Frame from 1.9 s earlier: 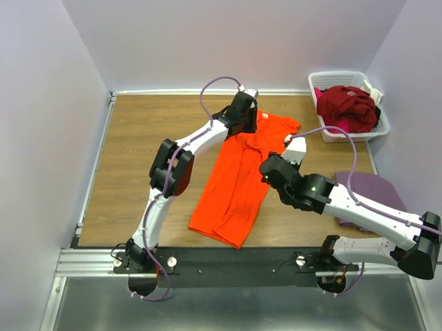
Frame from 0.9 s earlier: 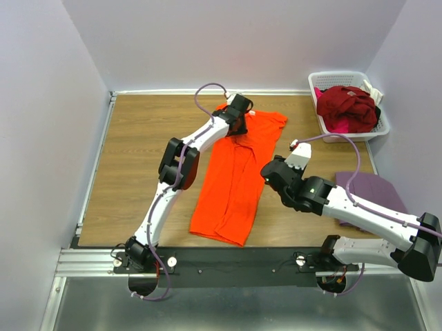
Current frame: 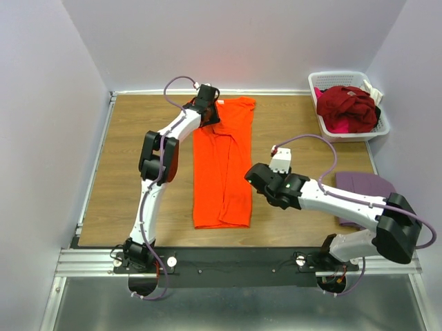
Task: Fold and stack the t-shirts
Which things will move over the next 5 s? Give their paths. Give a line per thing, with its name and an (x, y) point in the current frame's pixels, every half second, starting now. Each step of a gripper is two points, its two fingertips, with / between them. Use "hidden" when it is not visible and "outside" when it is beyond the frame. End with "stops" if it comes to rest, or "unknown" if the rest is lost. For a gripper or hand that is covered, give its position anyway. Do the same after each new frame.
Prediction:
orange t-shirt: (222, 161) (222, 161) (222, 161) (222, 161) (222, 161) (222, 161) (223, 161) (224, 160) (223, 152) (224, 144) (223, 139)
robot's left gripper: (211, 122)/(216, 121) (199, 142)/(204, 141) (190, 182)/(196, 181) (195, 205)/(201, 204) (193, 218)/(199, 216) (198, 226)/(204, 225) (203, 226)/(203, 226) (202, 223)/(202, 223) (207, 199)/(207, 199) (204, 168)/(204, 168) (204, 147)/(204, 147)
robot's right gripper: (264, 183)/(277, 185) (249, 198)/(261, 198) (245, 207)/(257, 206) (244, 212)/(256, 211) (244, 214)/(256, 213) (242, 217)/(250, 215) (246, 219)/(246, 219) (249, 217)/(249, 217) (248, 197)/(248, 197) (252, 172)/(252, 172) (249, 156)/(249, 156)

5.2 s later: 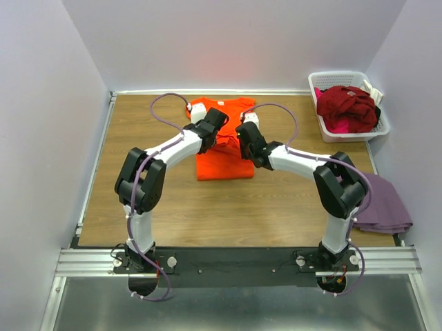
orange t-shirt: (223, 137) (222, 135) (217, 129) (216, 128) (214, 129) (214, 134) (218, 146) (219, 156) stops
robot's left gripper: (201, 143)/(201, 143) (200, 135)/(200, 135) (197, 118)/(201, 117) (187, 132)/(194, 130) (182, 149)/(188, 148) (184, 158)/(188, 157) (199, 181)/(204, 181) (193, 189)/(198, 188) (195, 173)/(200, 172) (194, 168)/(198, 167) (190, 152)/(194, 151)
robot's right gripper: (247, 149)/(247, 149) (245, 142)/(248, 141) (250, 124)/(260, 123) (237, 135)/(246, 133) (215, 154)/(224, 151) (225, 168)/(233, 165) (242, 180)/(251, 177) (250, 178)/(258, 176) (239, 168)/(248, 166) (233, 160)/(241, 158) (237, 154)/(245, 153)

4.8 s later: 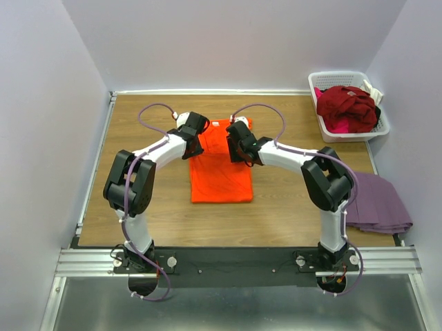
robot's left gripper: (191, 154)/(196, 153) (183, 164)/(187, 163) (189, 184)/(195, 183) (189, 196)/(196, 194) (197, 193)/(203, 192) (199, 197)/(199, 197) (198, 196)/(198, 196) (195, 190)/(195, 190) (193, 172)/(193, 172) (192, 158)/(192, 158) (195, 142)/(195, 142)
robot's right gripper: (234, 156)/(242, 154) (245, 152)/(257, 151) (250, 185)/(261, 183) (244, 196)/(255, 195) (243, 197)/(251, 196) (247, 198)/(247, 198) (249, 196)/(249, 196) (251, 193)/(251, 193) (252, 174)/(252, 174) (248, 158)/(248, 158) (245, 145)/(245, 145)

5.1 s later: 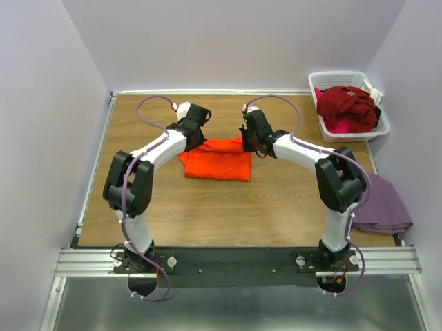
orange t-shirt: (217, 159) (214, 153) (214, 153) (214, 152) (214, 151) (215, 150) (215, 150) (215, 150) (215, 150) (220, 150) (224, 150)
robot's left gripper: (196, 142)/(196, 142) (191, 133)/(195, 132) (190, 129)/(193, 128) (204, 141)/(204, 141) (208, 126)/(208, 126) (203, 130)/(203, 130) (183, 120)/(194, 118) (184, 131)/(196, 131) (182, 143)/(193, 142) (191, 148)/(202, 147) (203, 150)/(203, 150)
robot's right gripper: (244, 146)/(244, 146) (239, 134)/(245, 133) (240, 131)/(247, 130) (233, 144)/(240, 143) (232, 139)/(237, 139) (236, 137)/(241, 137) (238, 133)/(250, 132) (244, 138)/(258, 137) (244, 140)/(258, 139) stops

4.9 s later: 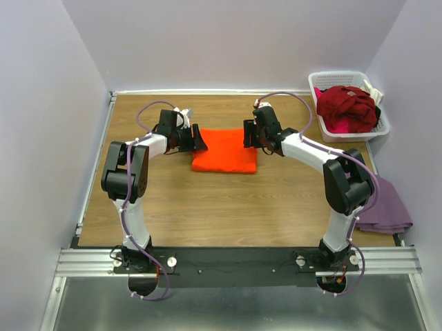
orange t-shirt: (224, 150) (222, 149) (204, 140) (180, 127) (157, 120) (148, 115) (141, 113) (135, 114) (131, 114) stops
robot's left gripper: (198, 149)/(207, 148) (201, 148)/(201, 148) (179, 132)/(179, 132) (156, 120)/(156, 120) (131, 118)/(131, 118) (122, 111)/(122, 111) (112, 109)/(112, 109) (98, 112)/(113, 107) (91, 82)/(107, 75) (176, 102)/(195, 102) (196, 129)/(215, 128)
robot's right gripper: (245, 142)/(259, 141) (246, 139)/(259, 138) (247, 139)/(261, 138) (248, 138)/(262, 137) (247, 136)/(261, 135) (246, 136)/(260, 135) (246, 135)/(259, 135) (245, 136)/(258, 135) (245, 135)/(259, 135) (254, 134)/(268, 135) (261, 140)/(275, 141)

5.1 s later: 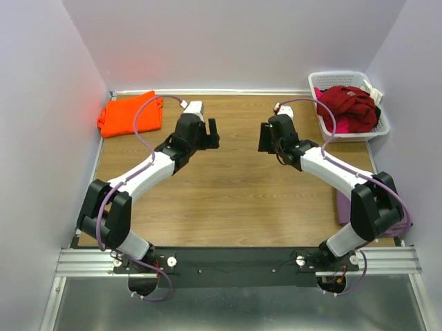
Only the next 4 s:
robot's left gripper: (199, 137)/(218, 136) (196, 145)/(217, 145) (191, 138)/(213, 139) (185, 135)/(208, 135) (185, 134)/(208, 135) (185, 135)/(208, 135) stops

